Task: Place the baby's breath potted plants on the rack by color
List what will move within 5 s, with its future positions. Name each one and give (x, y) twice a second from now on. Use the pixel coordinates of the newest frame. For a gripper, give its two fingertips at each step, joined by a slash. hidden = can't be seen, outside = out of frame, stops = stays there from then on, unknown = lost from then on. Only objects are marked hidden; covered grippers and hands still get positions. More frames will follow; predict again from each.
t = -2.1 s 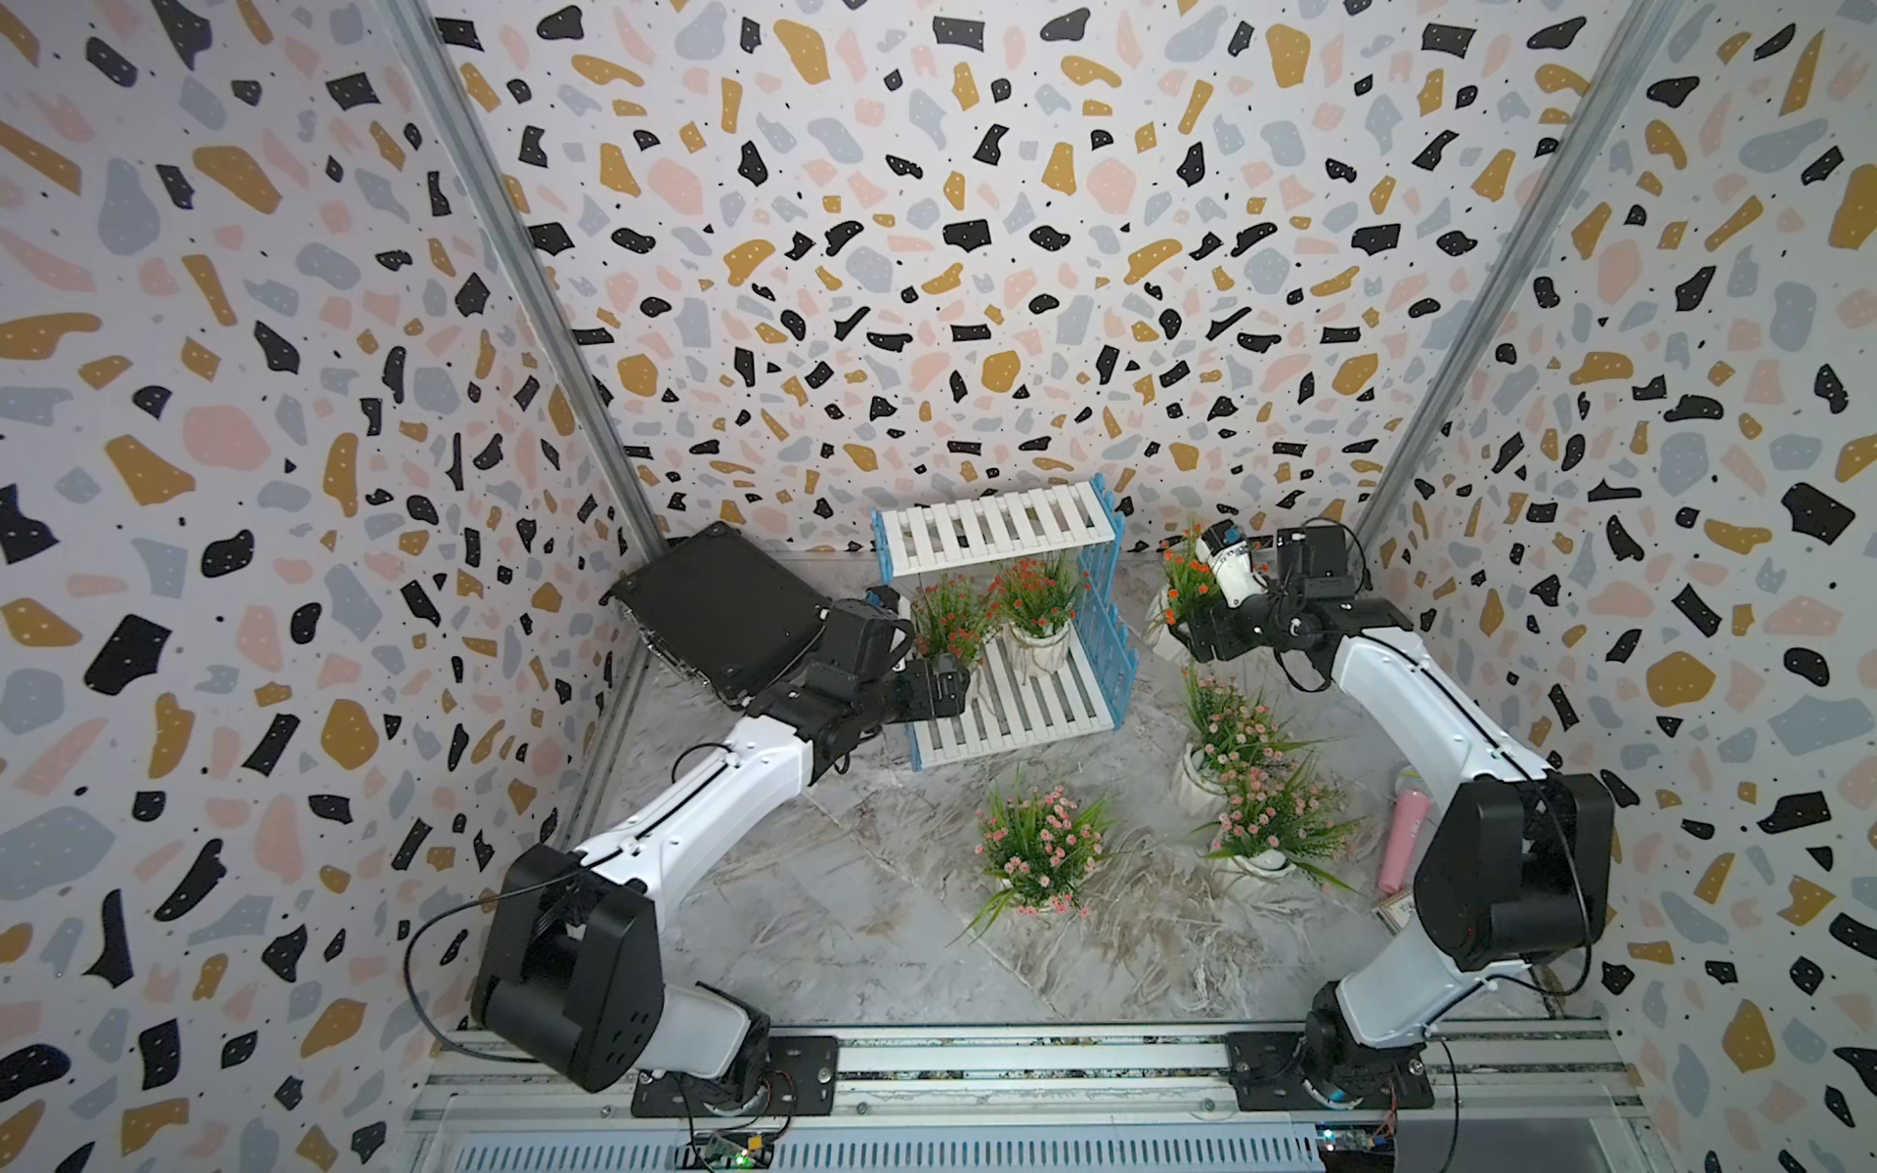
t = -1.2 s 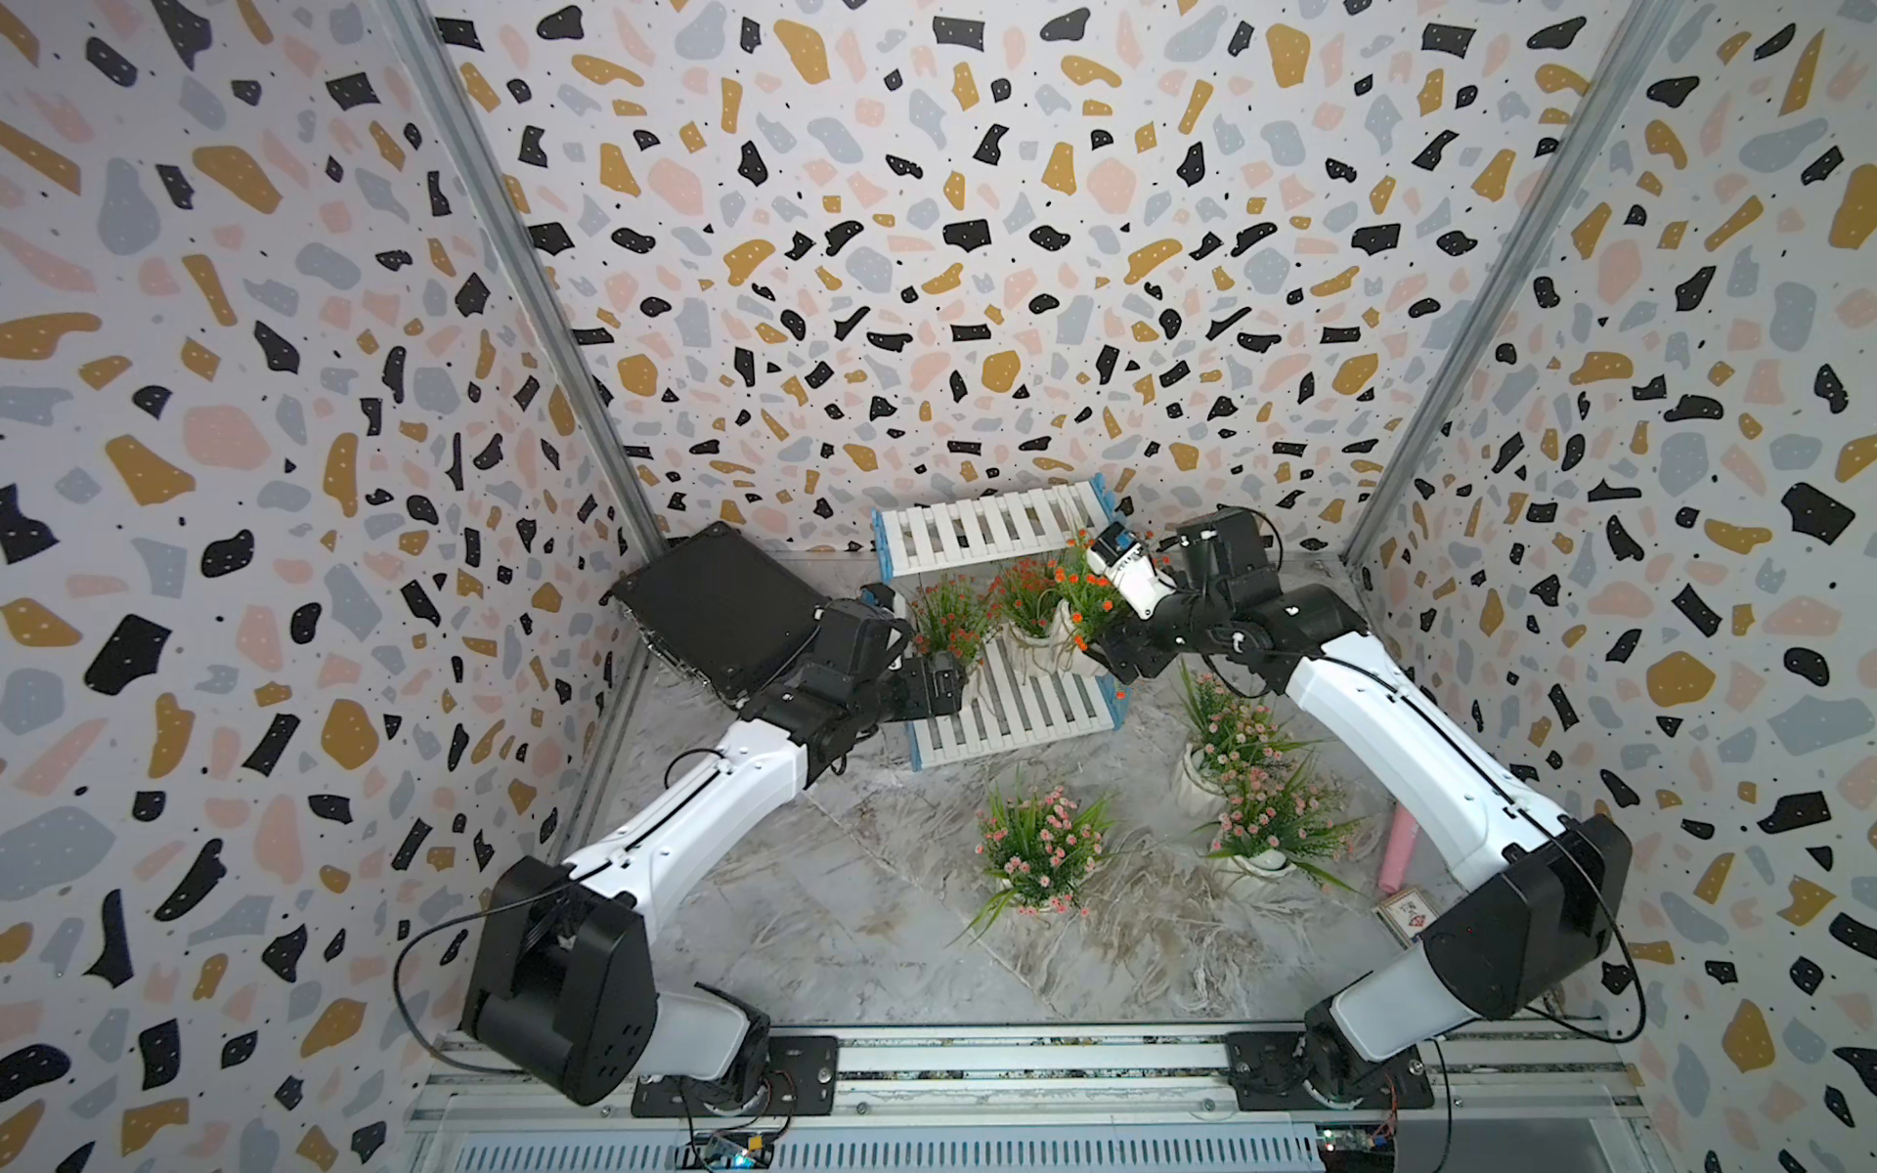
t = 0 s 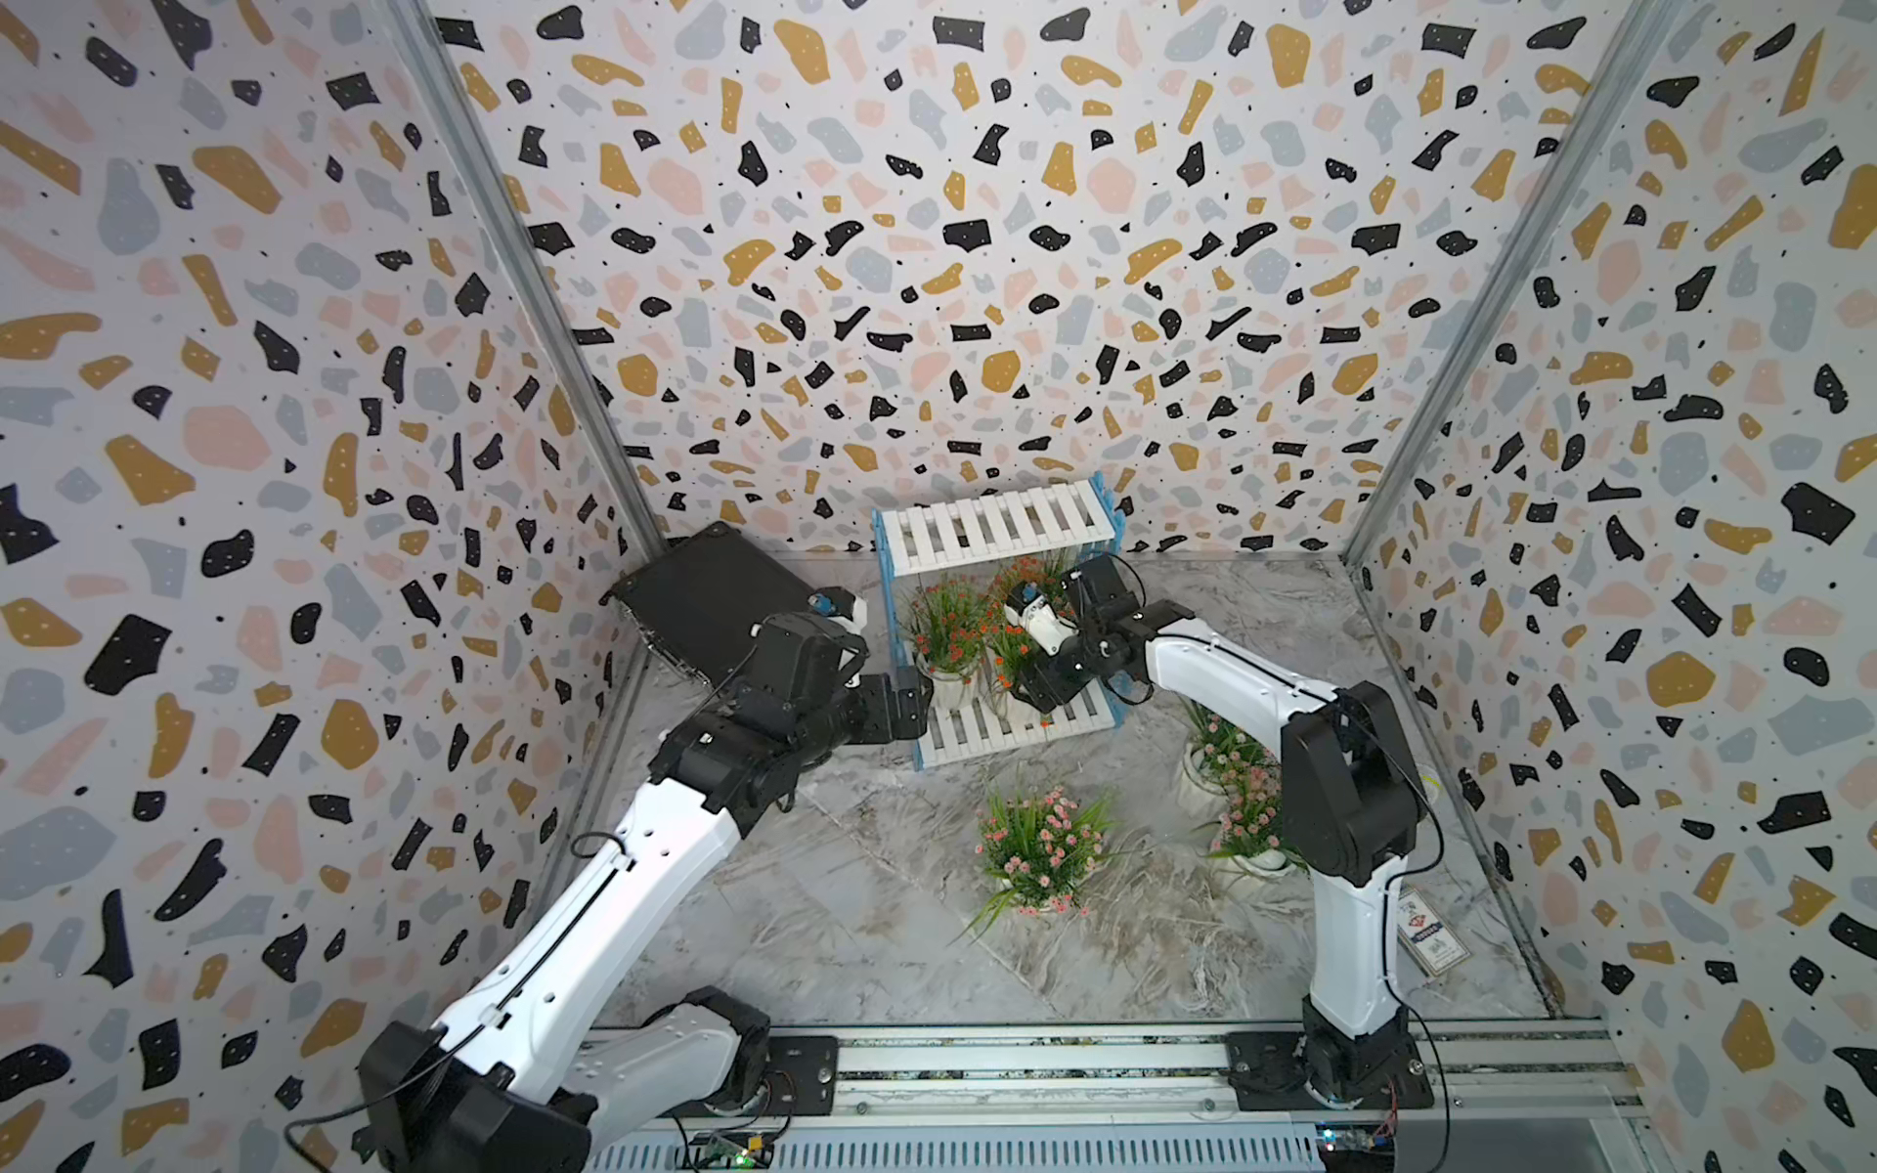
robot's left gripper: (853, 691)/(931, 688) (850, 700)/(928, 697) (837, 699)/(918, 697) (850, 787)/(930, 799) (915, 868)/(978, 920) (976, 858)/(1029, 924) (1004, 863)/(1051, 933) (1001, 842)/(1056, 903) (1023, 830)/(1078, 888) (1031, 813)/(1086, 869) (1032, 811)/(1088, 869)
robot's right gripper: (1007, 684)/(1043, 654) (986, 685)/(1030, 647) (1002, 637)/(1053, 592) (1066, 675)/(1124, 632) (1093, 716)/(1152, 679) (1111, 699)/(1172, 663) (1122, 701)/(1184, 665) (1123, 710)/(1182, 669) stops

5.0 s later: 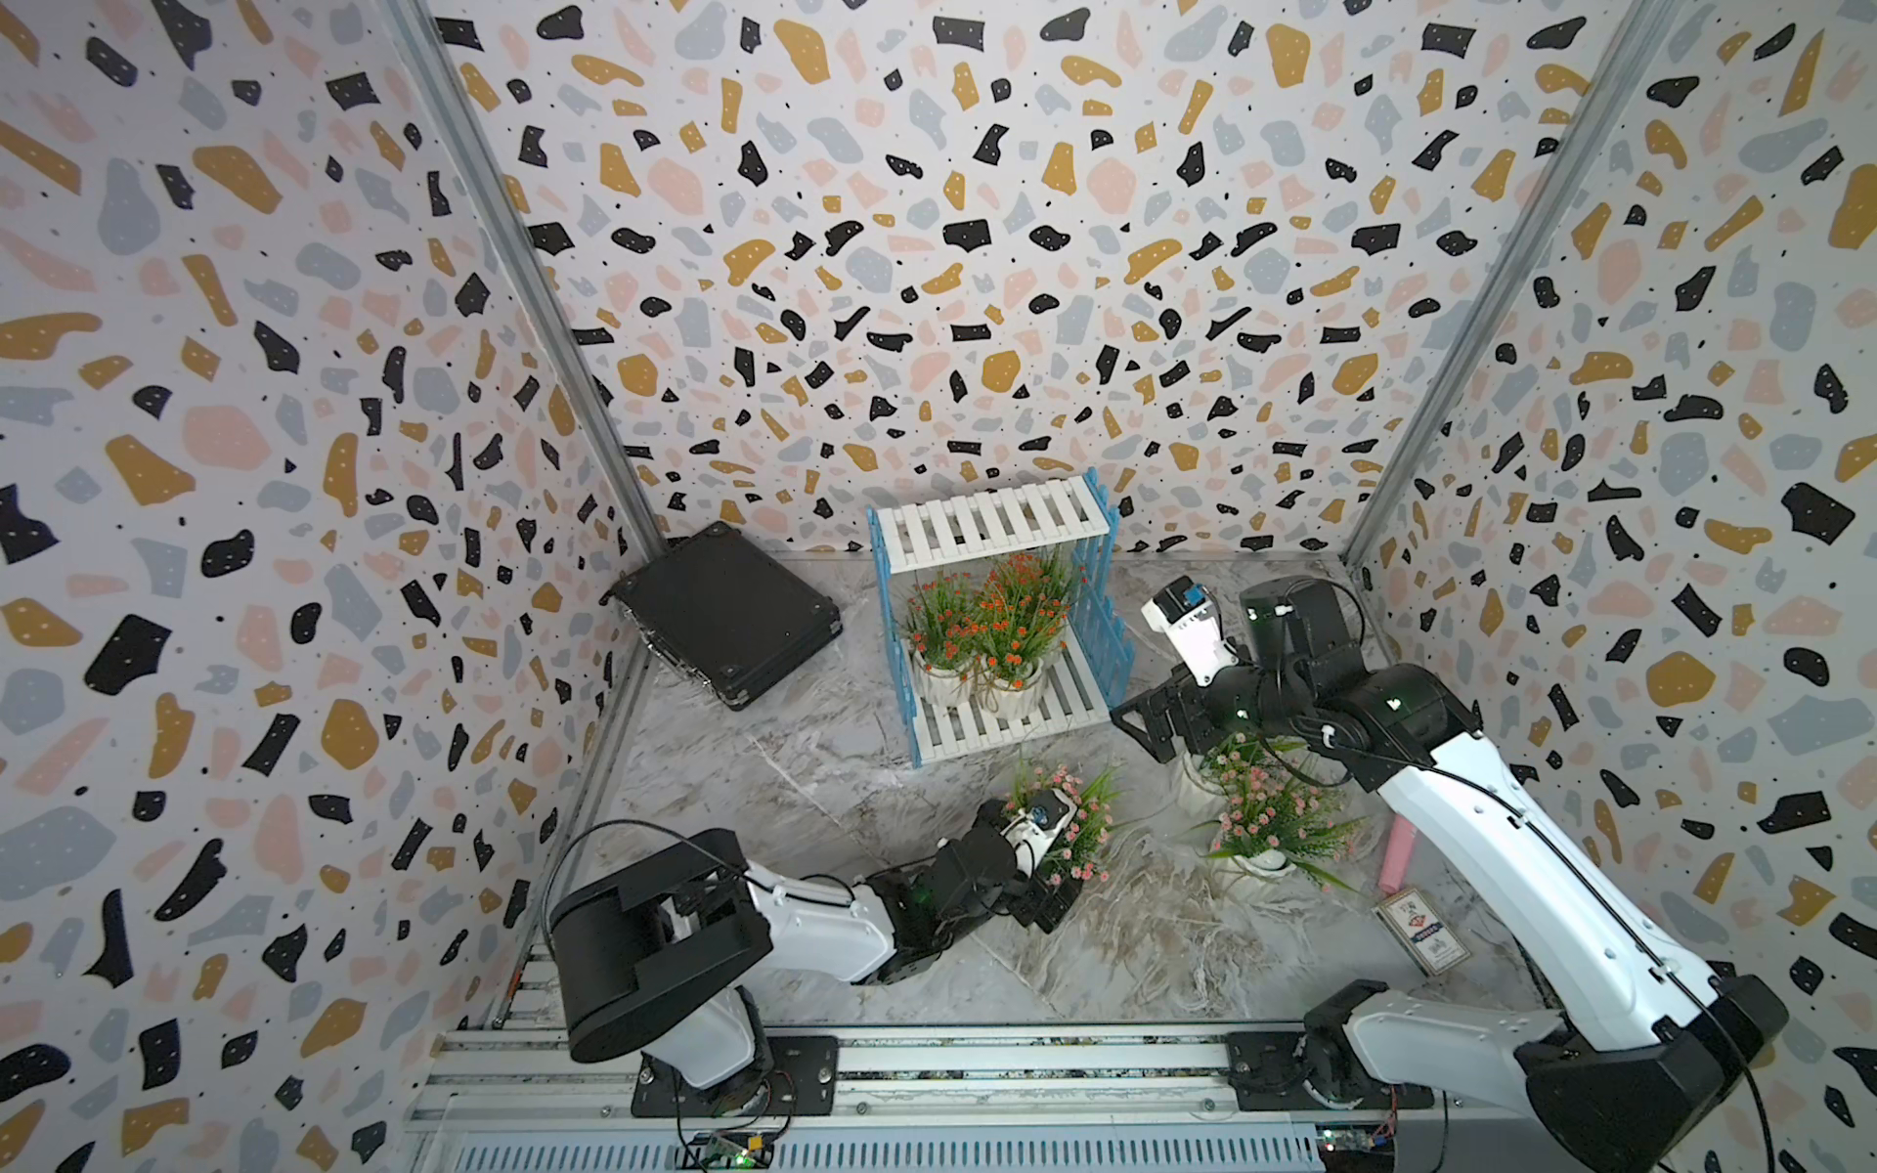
orange-flowered potted plant: (1006, 660) (1006, 660) (1006, 660) (1006, 660) (1006, 660) (1006, 660) (1013, 667) (1022, 684) stops
orange-flowered potted plant: (1029, 604) (1029, 604) (1029, 604) (1029, 604) (1029, 604) (1029, 604) (1035, 611) (1045, 628) stops
pink-flowered potted plant: (1059, 833) (1059, 833) (1044, 827) (1015, 809) (975, 751) (971, 686) (964, 615) (945, 556) (944, 520) (929, 481) (923, 481)
blue and white slatted rack: (1000, 616) (1000, 616) (1000, 616) (1000, 616) (1000, 616) (1000, 616) (1006, 623) (1015, 639) stops
robot's left gripper: (1032, 811)/(1088, 869) (1030, 809)/(1086, 864) (1019, 811)/(1068, 858) (990, 796)/(1042, 843) (944, 744)/(1008, 784) (936, 690)/(1008, 729) (922, 609)/(998, 641) (915, 562)/(988, 586) (916, 530)/(988, 552) (905, 492)/(975, 507) (897, 497)/(966, 507)
robot's right gripper: (1111, 712)/(1169, 673) (1107, 710)/(1165, 672) (1105, 712)/(1163, 676) (1091, 701)/(1151, 671) (1092, 657)/(1137, 640) (1103, 638)/(1122, 633) (1109, 642)/(1117, 640) (1124, 670)/(1131, 669) (1122, 688)/(1145, 686) (1111, 680)/(1182, 673) (1120, 685)/(1192, 675)

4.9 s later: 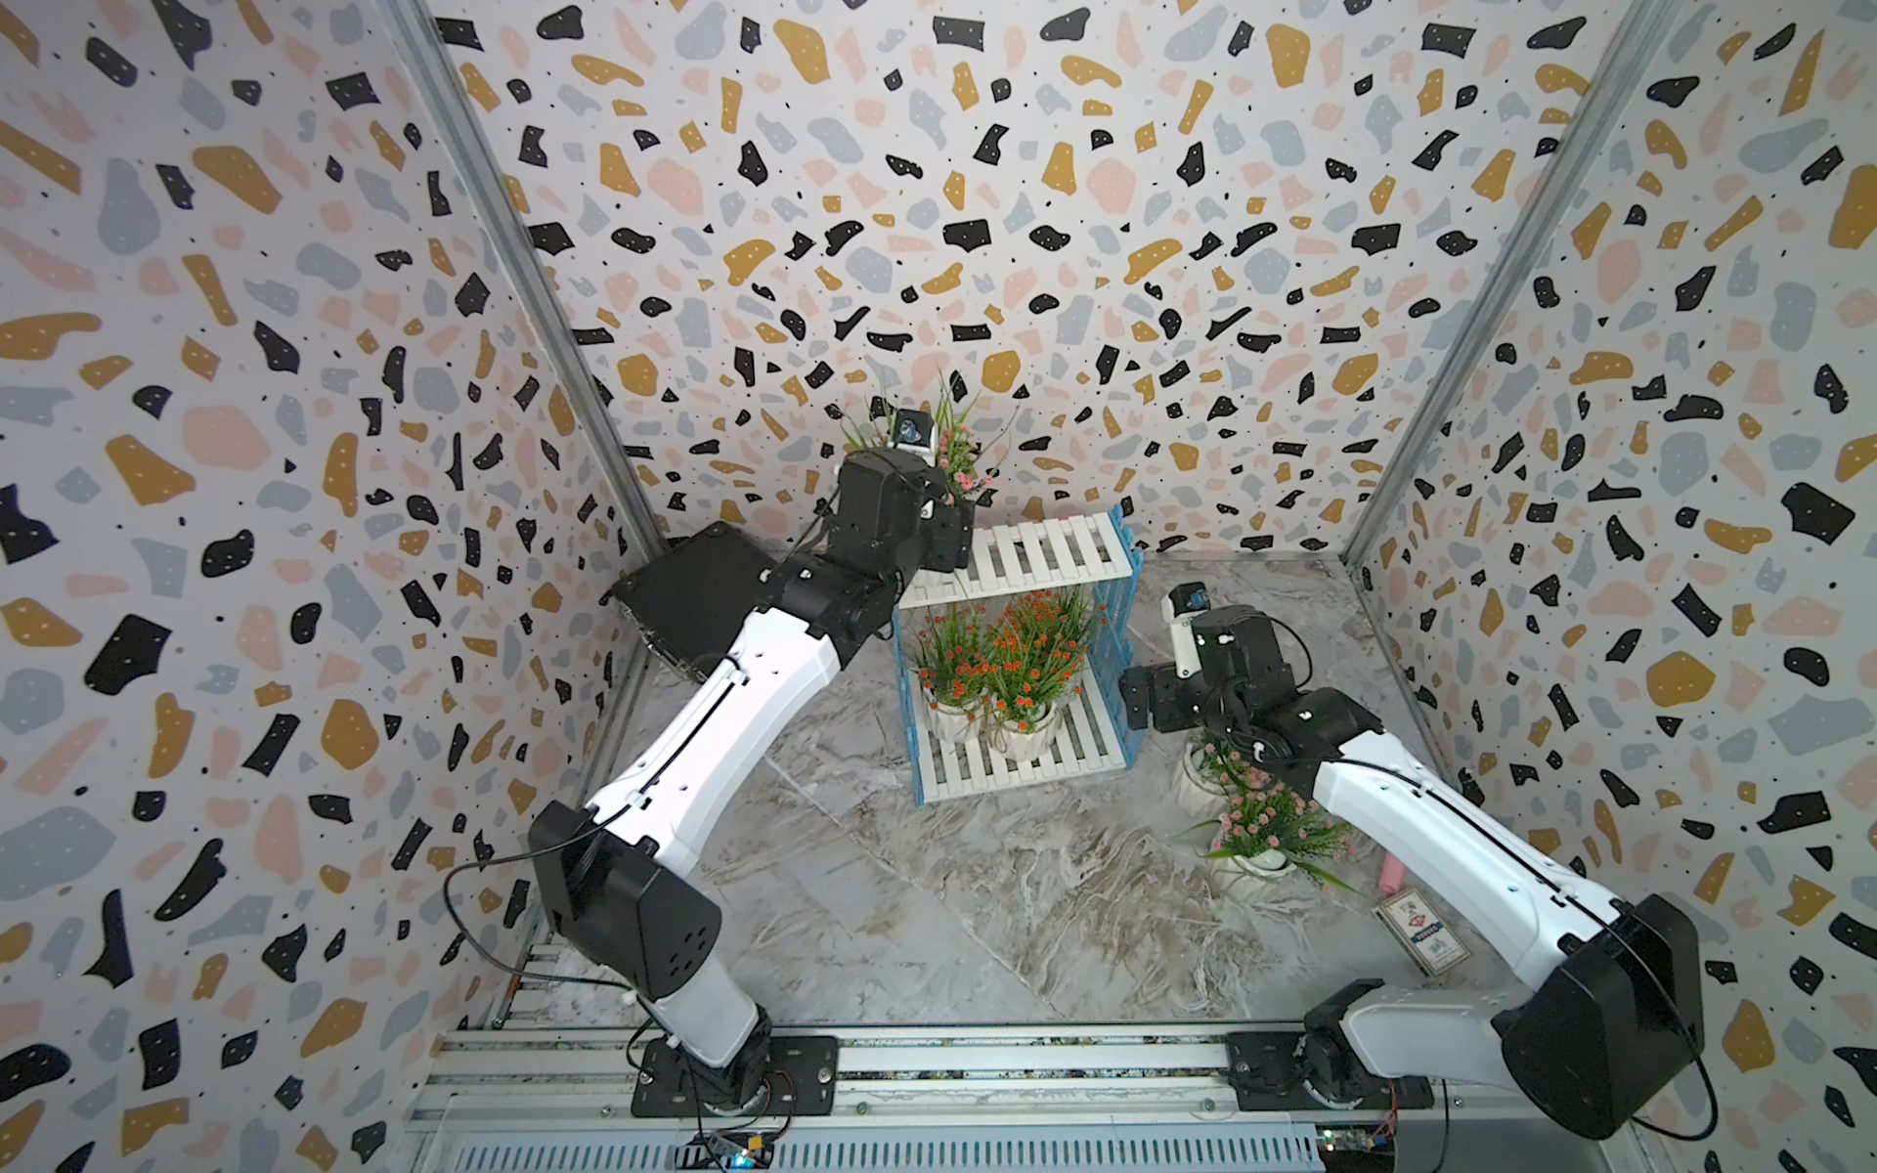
pink-flowered potted plant: (1270, 830) (1270, 830) (1270, 830) (1270, 830) (1270, 830) (1270, 830) (1270, 830) (1260, 832) (1239, 837) (1204, 841) (1190, 842)
robot's left gripper: (897, 495)/(966, 506) (894, 498)/(962, 508) (887, 498)/(969, 510) (888, 501)/(972, 512) (876, 535)/(961, 549) (961, 625)/(1040, 668) (1084, 776)/(1135, 845) (1127, 811)/(1171, 881) (1126, 812)/(1171, 882) (1121, 827)/(1163, 896) (1133, 835)/(1173, 904)
robot's right gripper: (1120, 676)/(1192, 668) (1120, 692)/(1192, 682) (1119, 693)/(1190, 682) (1118, 694)/(1189, 682) (1124, 691)/(1195, 679) (1212, 620)/(1280, 632) (1299, 701)/(1338, 755) (1275, 753)/(1301, 810) (1249, 769)/(1263, 826) (1205, 780)/(1223, 833) (1171, 778)/(1193, 826)

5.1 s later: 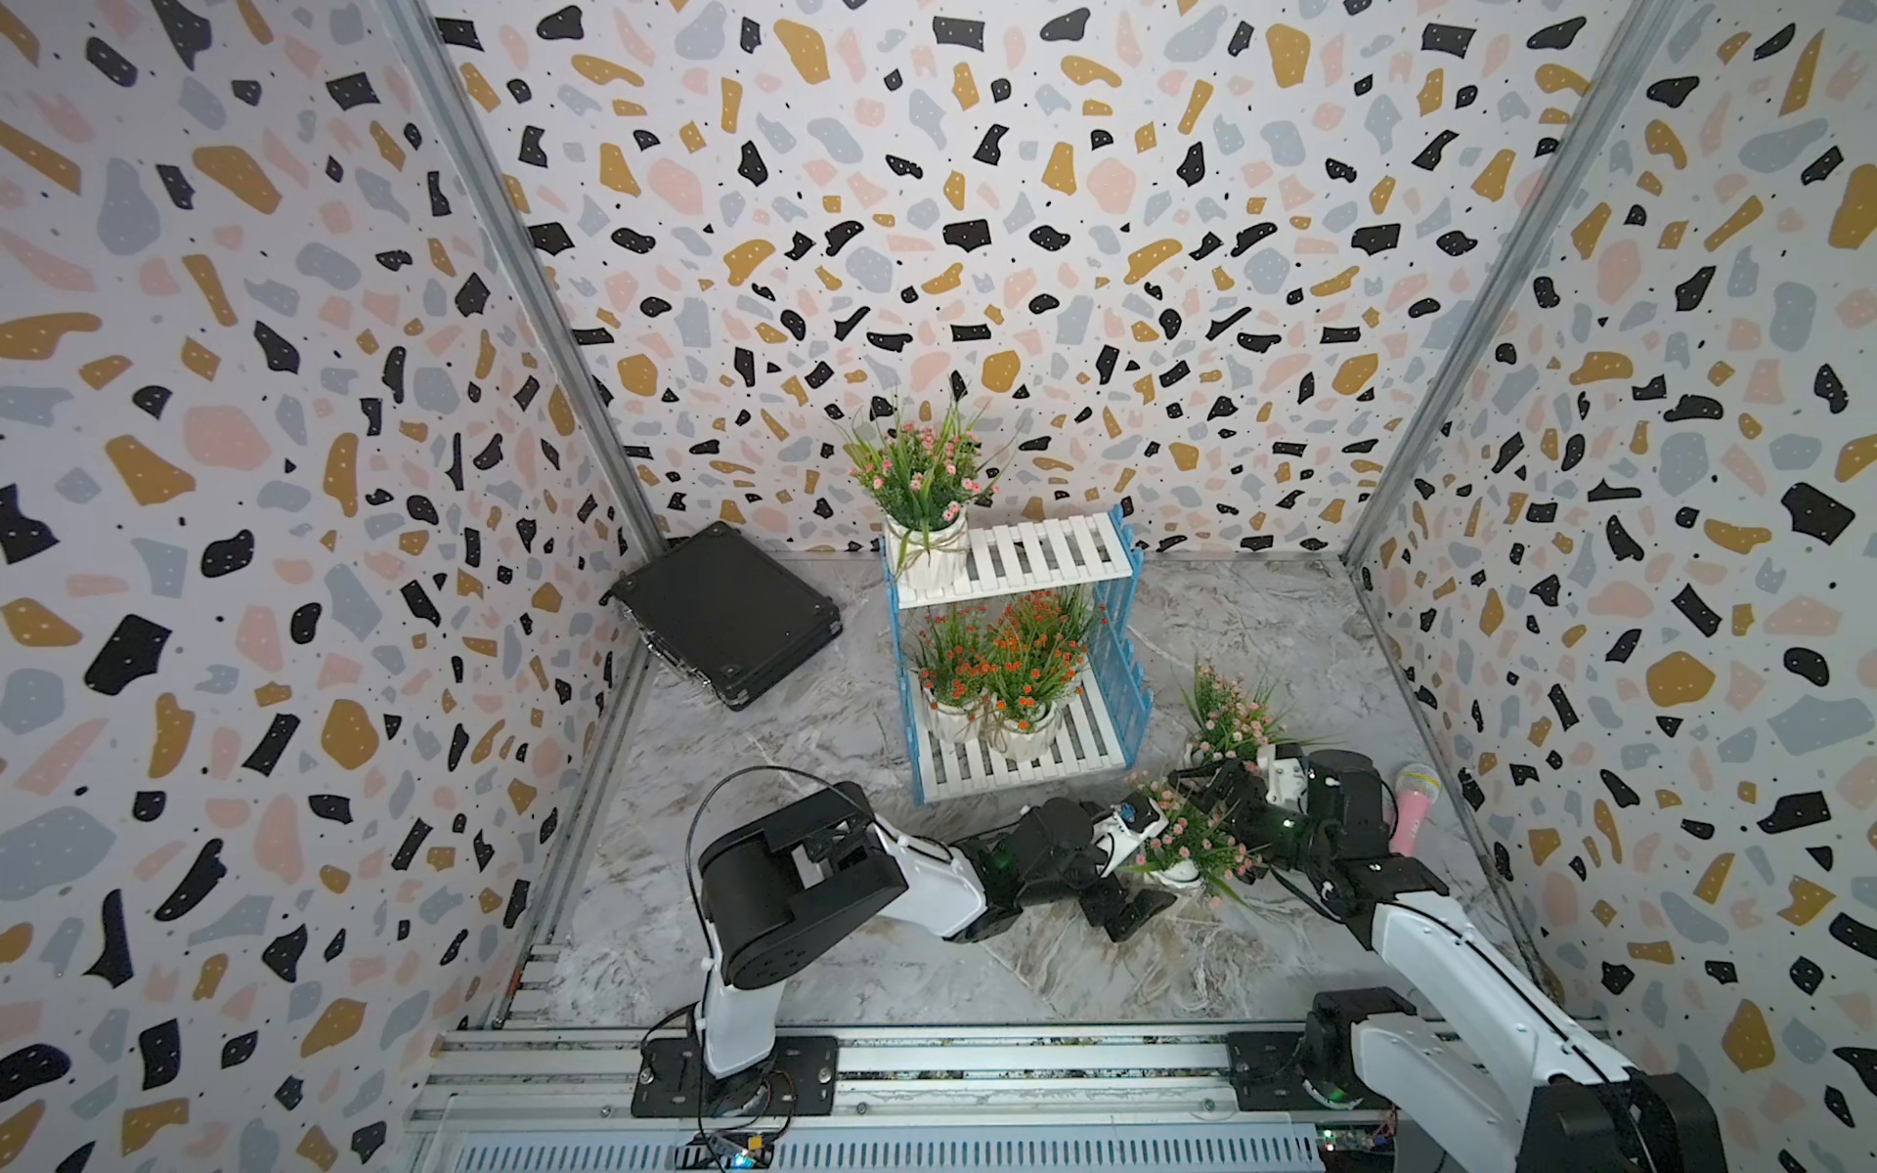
pink-flowered potted plant: (1188, 842) (1189, 843) (1191, 845) (1189, 845) (1173, 845) (1153, 845) (1157, 844) (1161, 842) (1164, 830) (1160, 770) (1156, 700)
robot's left gripper: (1134, 834)/(1174, 904) (1147, 824)/(1188, 895) (1163, 822)/(1202, 891) (1167, 823)/(1203, 887) (1156, 823)/(1194, 886) (1121, 829)/(1161, 891) (1131, 812)/(1178, 881) (1137, 812)/(1183, 880) (1147, 807)/(1187, 864) (1133, 811)/(1173, 866) (1117, 759)/(1167, 813)
robot's right gripper: (1171, 777)/(1192, 824) (1171, 773)/(1191, 822) (1173, 771)/(1192, 819) (1176, 772)/(1196, 821) (1185, 760)/(1209, 807) (1207, 739)/(1245, 777) (1206, 745)/(1248, 781) (1205, 748)/(1246, 782) (1202, 753)/(1244, 786) (1224, 737)/(1275, 765) (1269, 706)/(1333, 729)

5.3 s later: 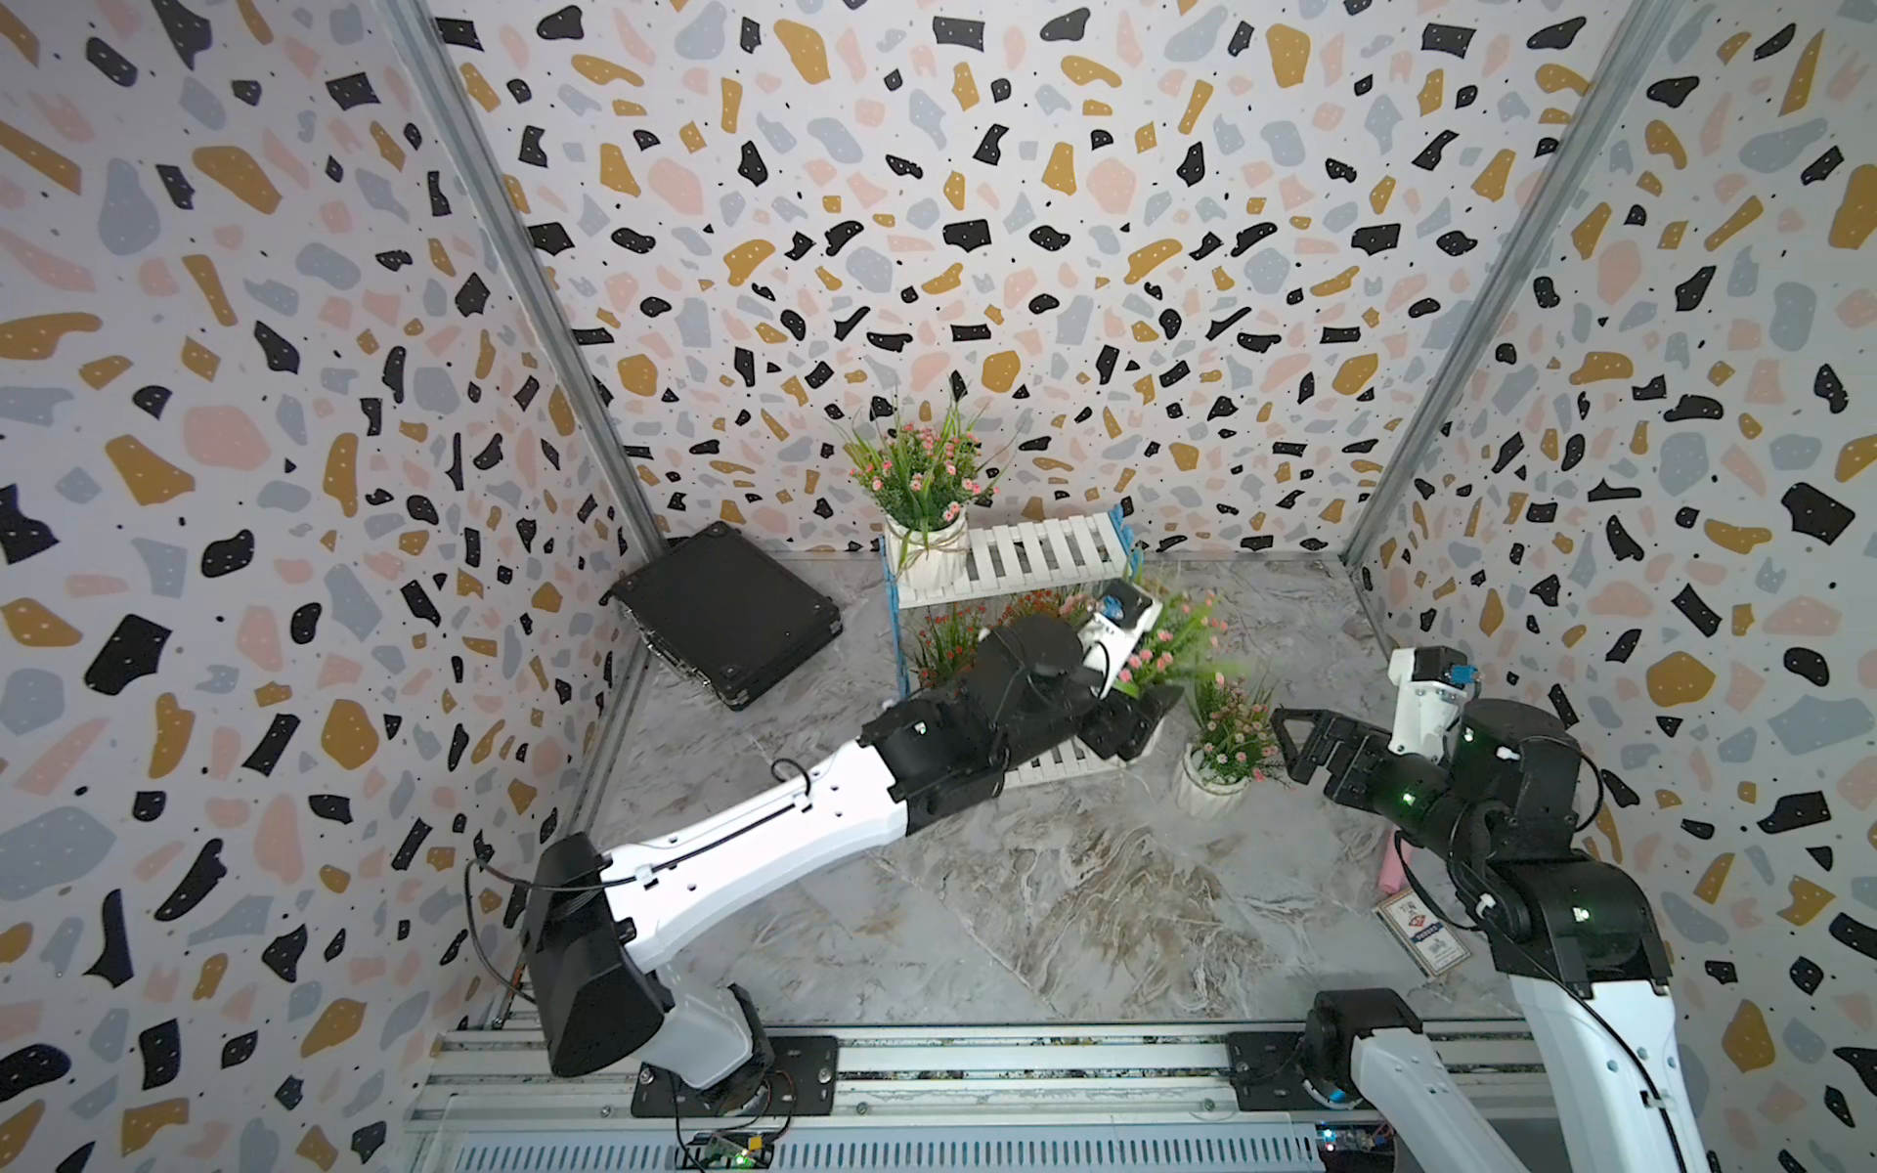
pink-flowered potted plant: (1153, 657) (1109, 531) (1082, 490) (1050, 472) (1037, 478) (1024, 484) stops
robot's left gripper: (1115, 639)/(1177, 688) (1082, 514)/(1145, 550) (1049, 485)/(1111, 516) (1013, 464)/(1077, 490) (1005, 468)/(1068, 495) (989, 464)/(1068, 496) (986, 458)/(1066, 489) (985, 427)/(1071, 460) (995, 412)/(1083, 449) (932, 554)/(1014, 584) (870, 689)/(950, 706)
robot's right gripper: (1277, 711)/(1342, 734) (1260, 737)/(1323, 758) (1241, 741)/(1300, 761) (1237, 740)/(1294, 759) (1231, 744)/(1288, 763) (1227, 746)/(1282, 766) (1224, 748)/(1278, 766) (1223, 746)/(1276, 765) (1219, 696)/(1271, 718) (1179, 581)/(1235, 596) (1091, 541)/(1155, 534)

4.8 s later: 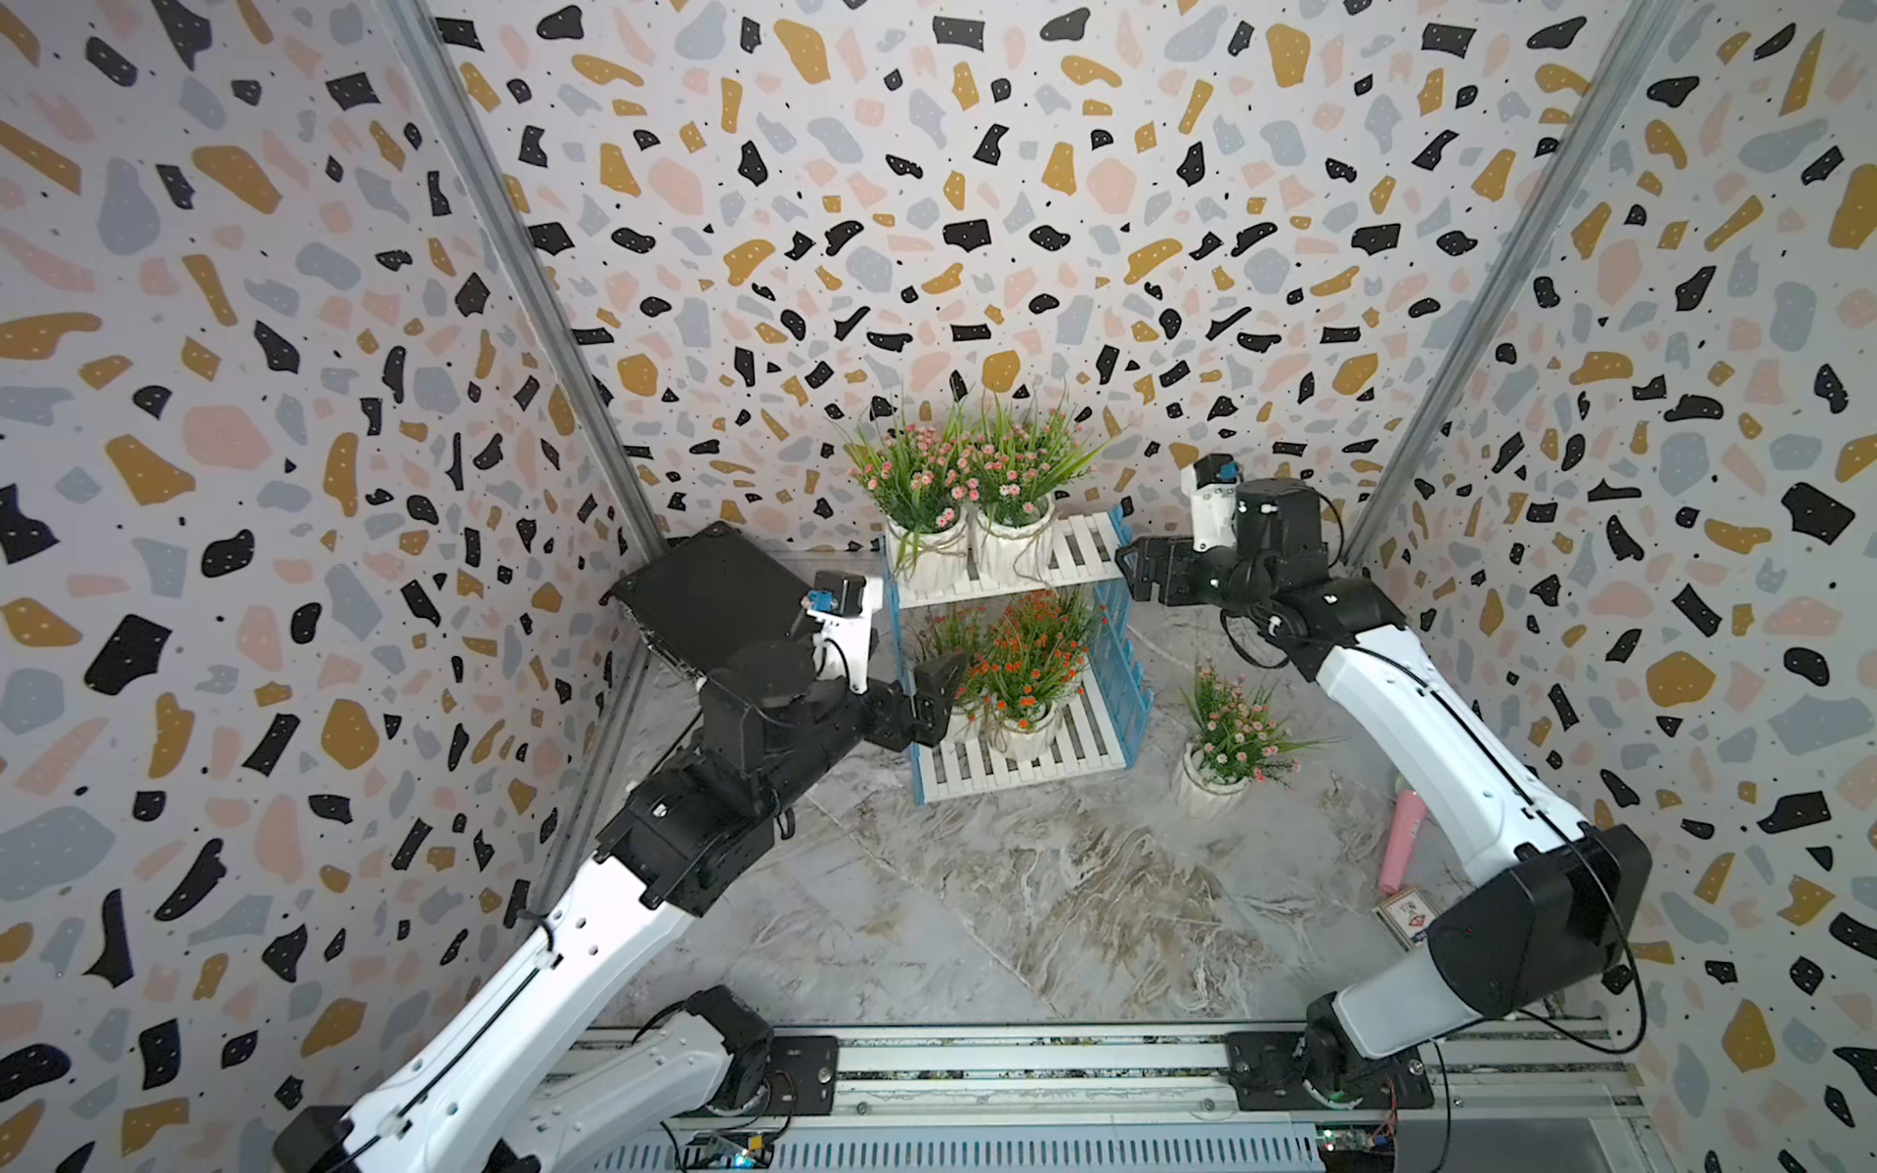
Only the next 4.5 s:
robot's left gripper: (879, 634)/(962, 656) (859, 708)/(939, 724) (857, 712)/(937, 728) (859, 712)/(938, 728) (863, 719)/(942, 734) (879, 762)/(954, 771) stops
robot's right gripper: (1120, 549)/(1182, 548) (1069, 527)/(1133, 515) (1046, 526)/(1107, 510) (1053, 528)/(1119, 511) (1154, 533)/(1229, 530) (1152, 726)/(1222, 725) (1133, 843)/(1201, 845) (1165, 799)/(1235, 811) (1182, 755)/(1251, 771) (1181, 742)/(1248, 757)

